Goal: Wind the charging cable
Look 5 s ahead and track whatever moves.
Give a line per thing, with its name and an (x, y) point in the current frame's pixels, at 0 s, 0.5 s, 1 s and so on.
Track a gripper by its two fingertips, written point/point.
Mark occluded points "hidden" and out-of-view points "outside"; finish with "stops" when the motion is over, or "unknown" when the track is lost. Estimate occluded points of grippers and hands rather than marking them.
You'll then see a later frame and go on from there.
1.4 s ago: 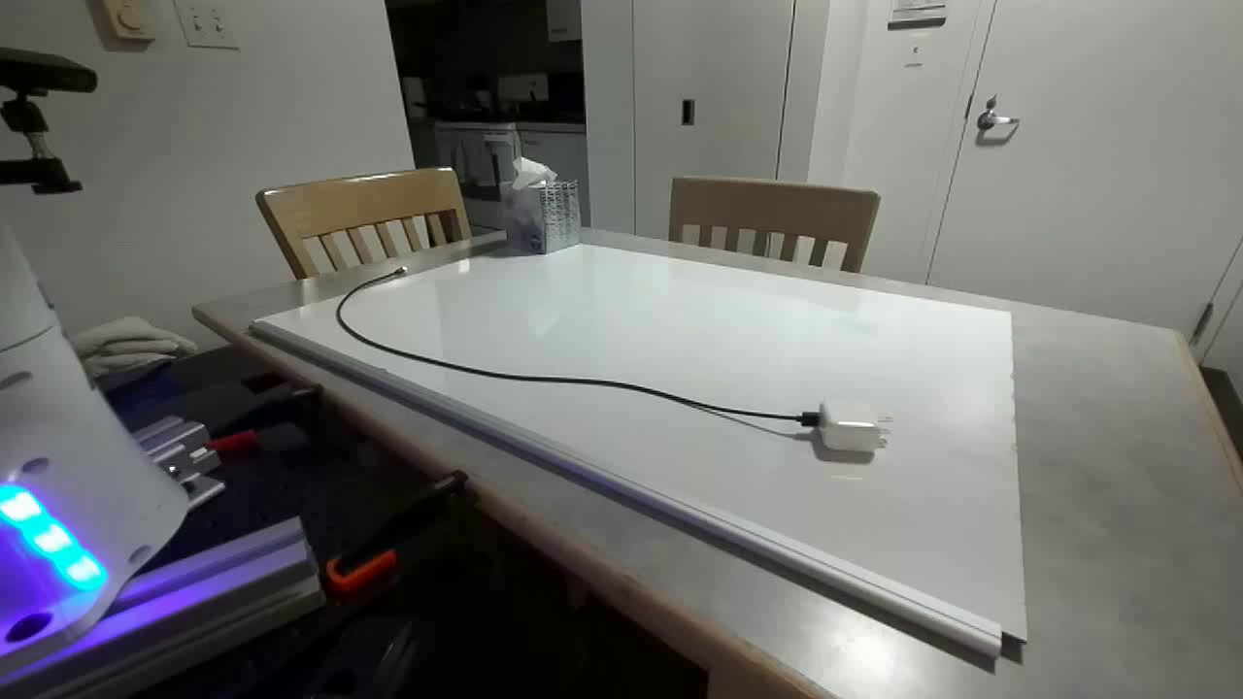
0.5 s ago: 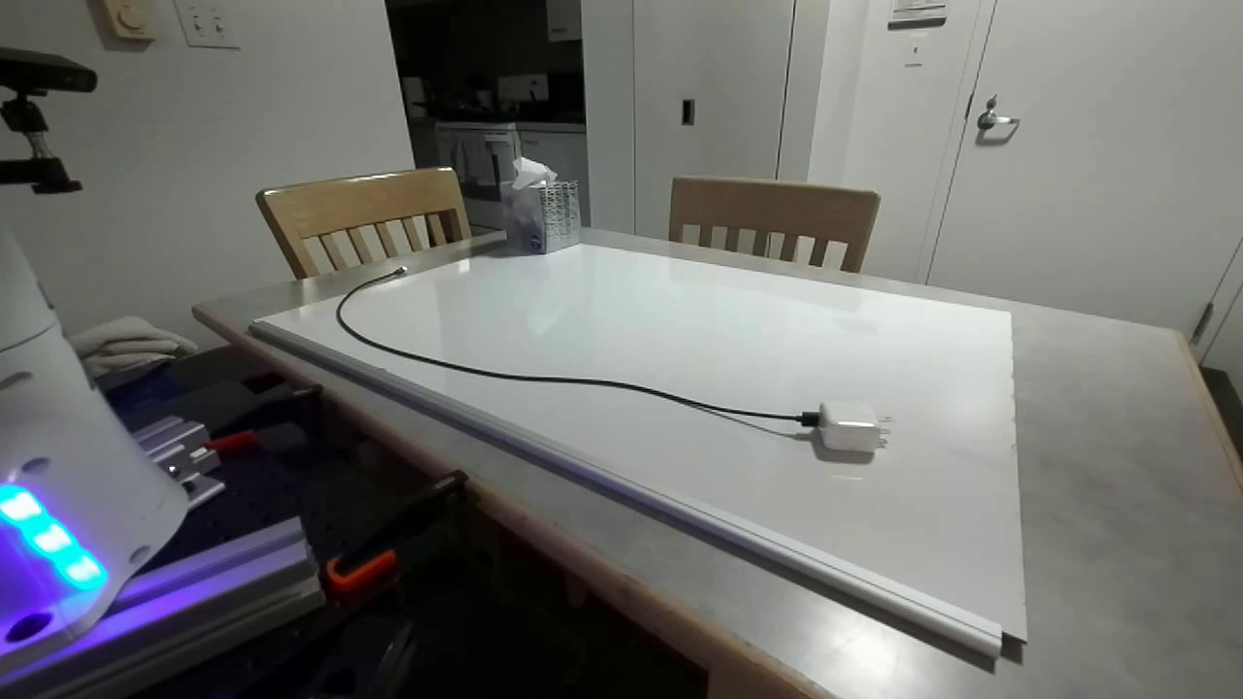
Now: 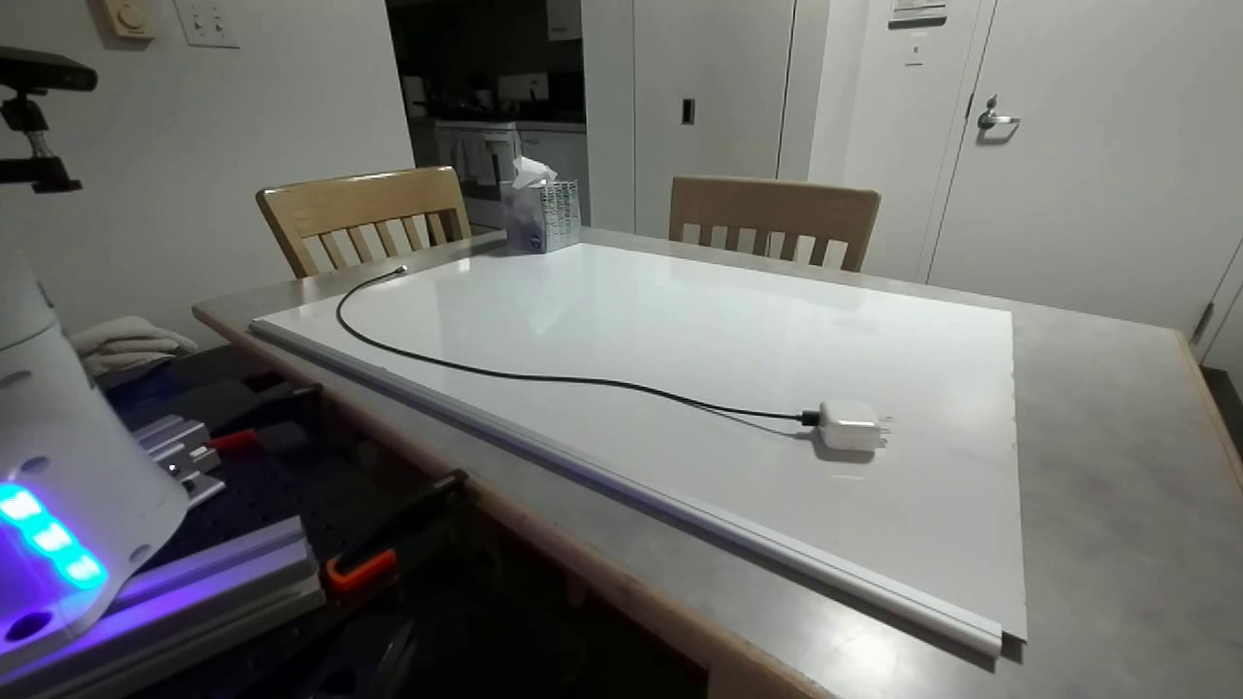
gripper: outside outside outside (681, 20)/(601, 23) (705, 76)/(626, 68) (713, 86)/(633, 76) (749, 159)/(668, 128) (766, 237)/(688, 196) (808, 308)/(723, 263) (857, 296)/(768, 262) (869, 315)/(788, 279)

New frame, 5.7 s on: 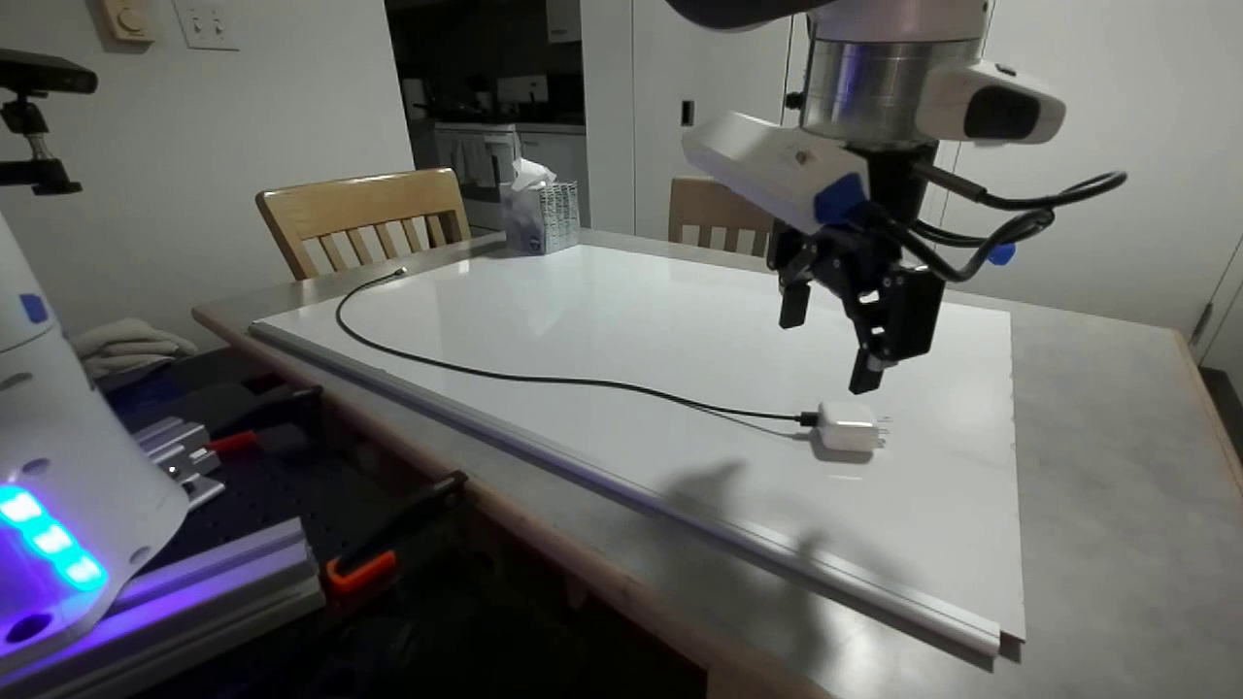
white power adapter: (851, 427) (851, 427) (851, 427) (851, 427) (851, 427) (850, 427) (847, 425) (831, 408) (815, 391) (803, 376) (801, 375)
gripper: (865, 385)/(795, 329) (859, 400)/(792, 342) (867, 401)/(796, 352) (869, 423)/(803, 372) (883, 444)/(819, 388) (885, 445)/(822, 391) (854, 443)/(806, 399) (844, 439)/(811, 409) (823, 402)/(786, 377) (817, 383)/(774, 365) (822, 383)/(778, 367)

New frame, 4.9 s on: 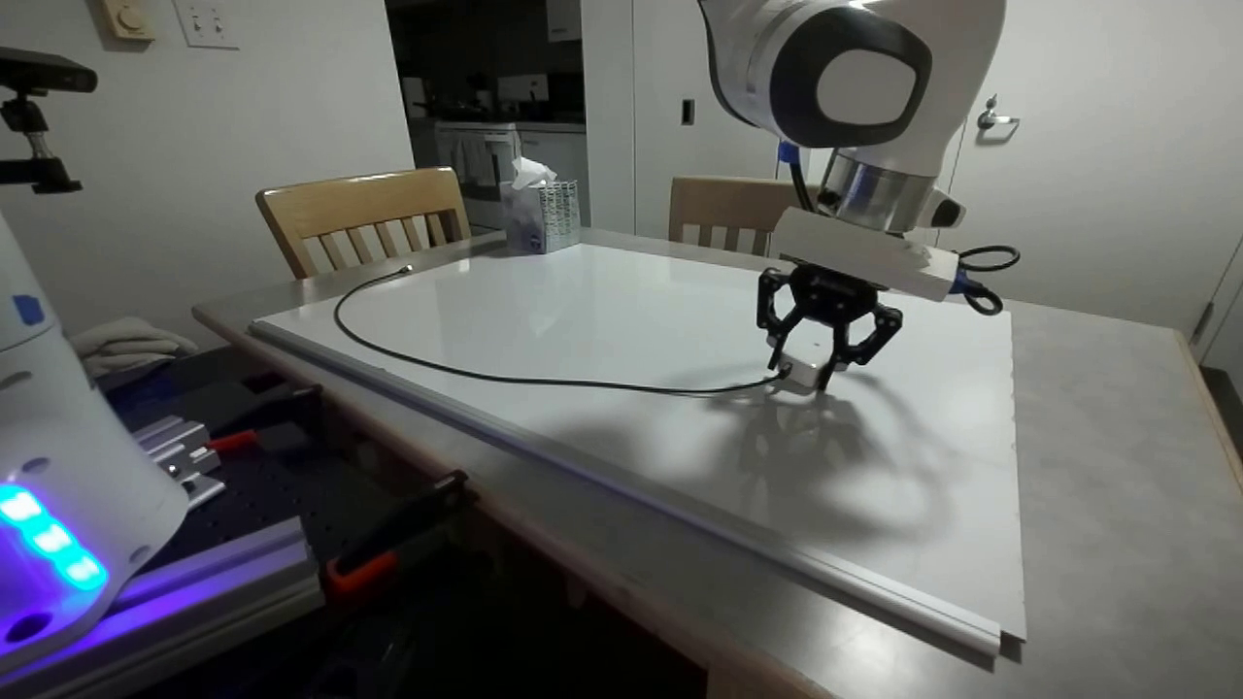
black charging cable: (521, 379) (521, 379) (528, 379) (528, 373) (528, 369) (527, 368) (522, 365) (516, 359) (511, 352) (506, 349) (502, 345)
white power adapter: (800, 375) (802, 373) (796, 342) (771, 310) (751, 300) (741, 294) (709, 277) (677, 263) (650, 256) (630, 254) (609, 252)
gripper: (821, 383)/(777, 368) (823, 383)/(779, 368) (817, 351)/(775, 342) (785, 316)/(751, 315) (758, 303)/(733, 306) (758, 303)/(733, 306) (733, 290)/(710, 293) (691, 263)/(677, 268) (666, 260)/(663, 268) (651, 256)/(655, 265) (636, 257)/(640, 265)

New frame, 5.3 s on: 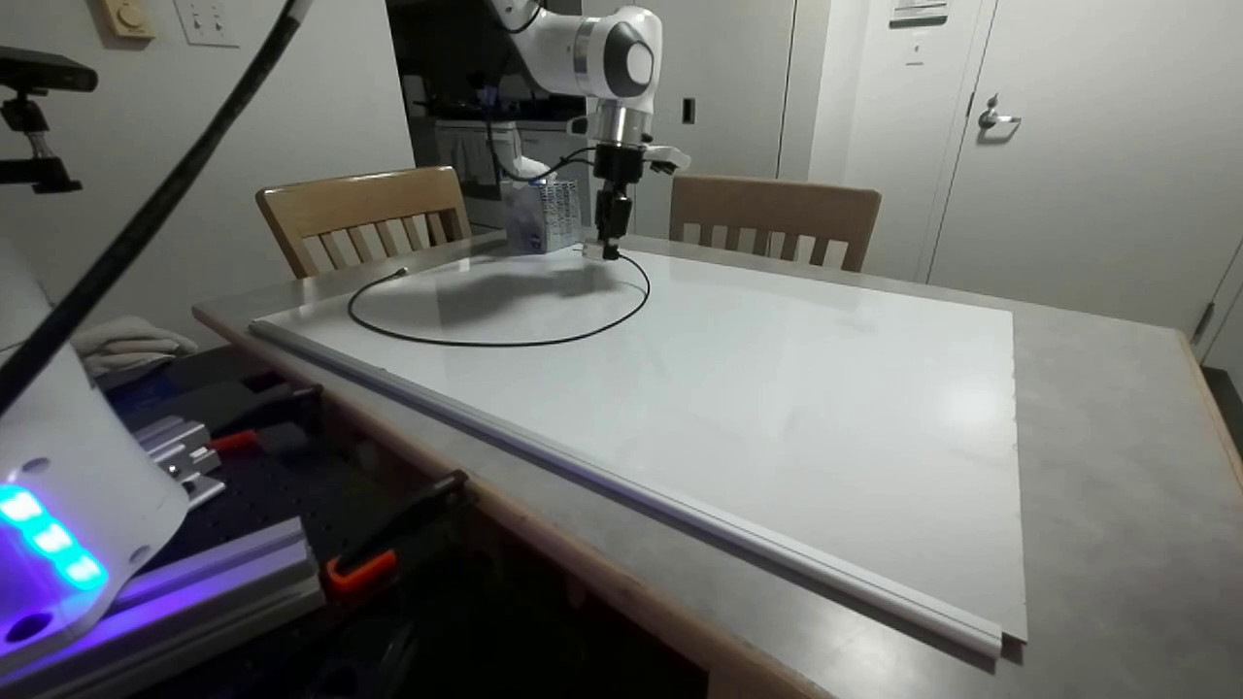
white power adapter: (598, 250) (578, 255) (564, 262) (567, 272) stops
gripper: (603, 253)/(610, 259) (571, 262)/(587, 264) (564, 262)/(583, 261) (583, 254)/(617, 252) (615, 231)/(644, 235) (613, 224)/(643, 230) (585, 197)/(619, 201) (570, 192)/(605, 197) (549, 194)/(585, 199) (501, 199)/(538, 207) (465, 206)/(504, 214)

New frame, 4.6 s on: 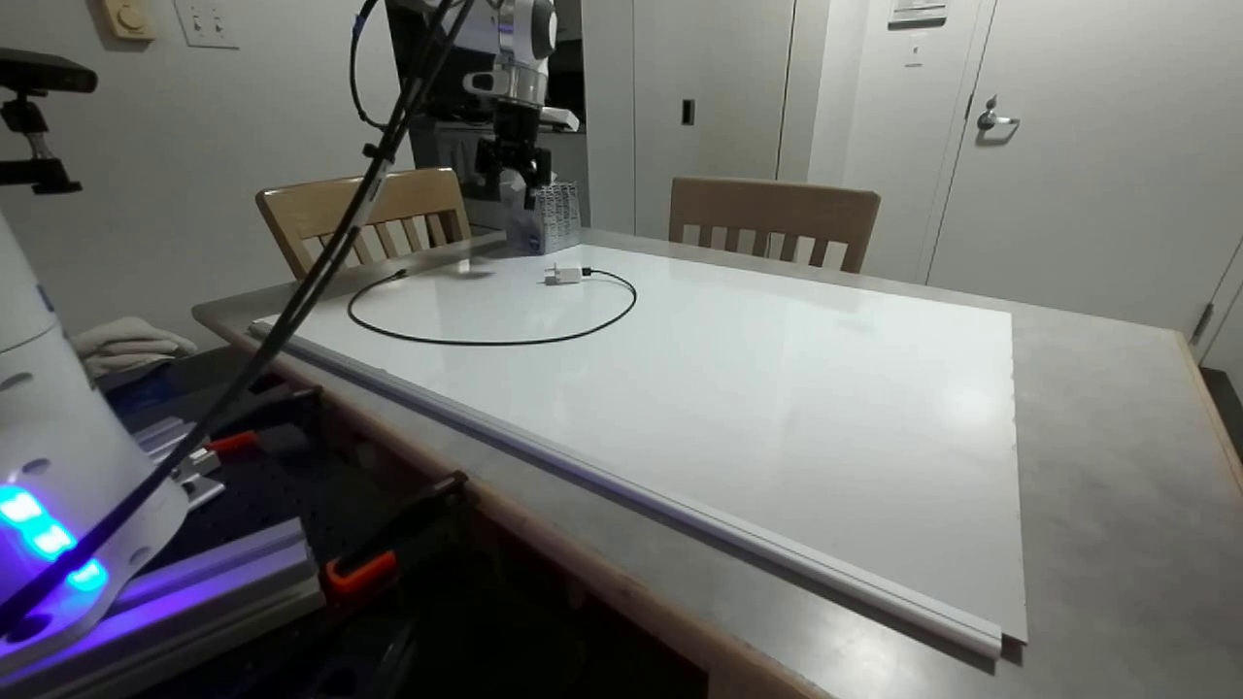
gripper: (493, 200)/(530, 208) (465, 207)/(504, 215) (476, 213)/(516, 217) (455, 212)/(492, 215) (414, 205)/(446, 213) (411, 208)/(444, 216) (404, 213)/(436, 220) (393, 222)/(425, 229) (404, 235)/(435, 244) (397, 236)/(429, 246) (384, 244)/(416, 253)

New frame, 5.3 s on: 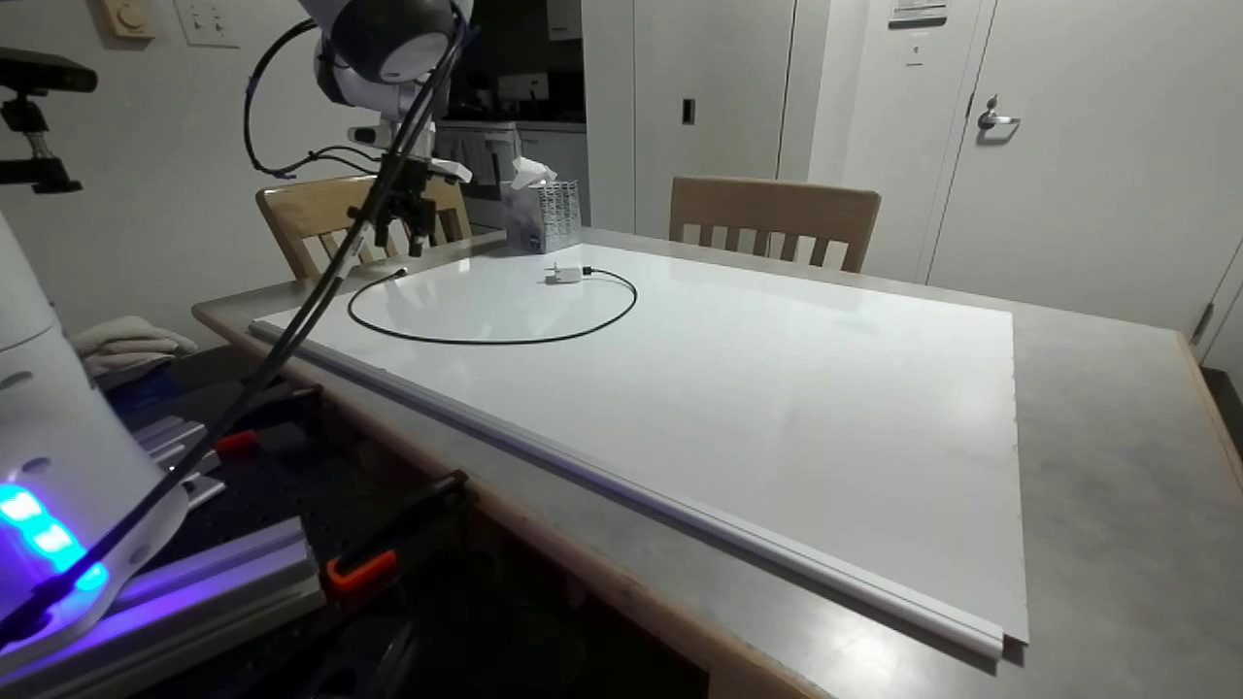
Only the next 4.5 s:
gripper: (384, 246)/(416, 255) (385, 247)/(417, 256) (380, 251)/(413, 260) (373, 257)/(407, 267) (362, 261)/(393, 276) (360, 257)/(385, 276) (345, 264)/(367, 281) (345, 266)/(366, 282) (355, 273)/(367, 280) (376, 276)/(377, 277)

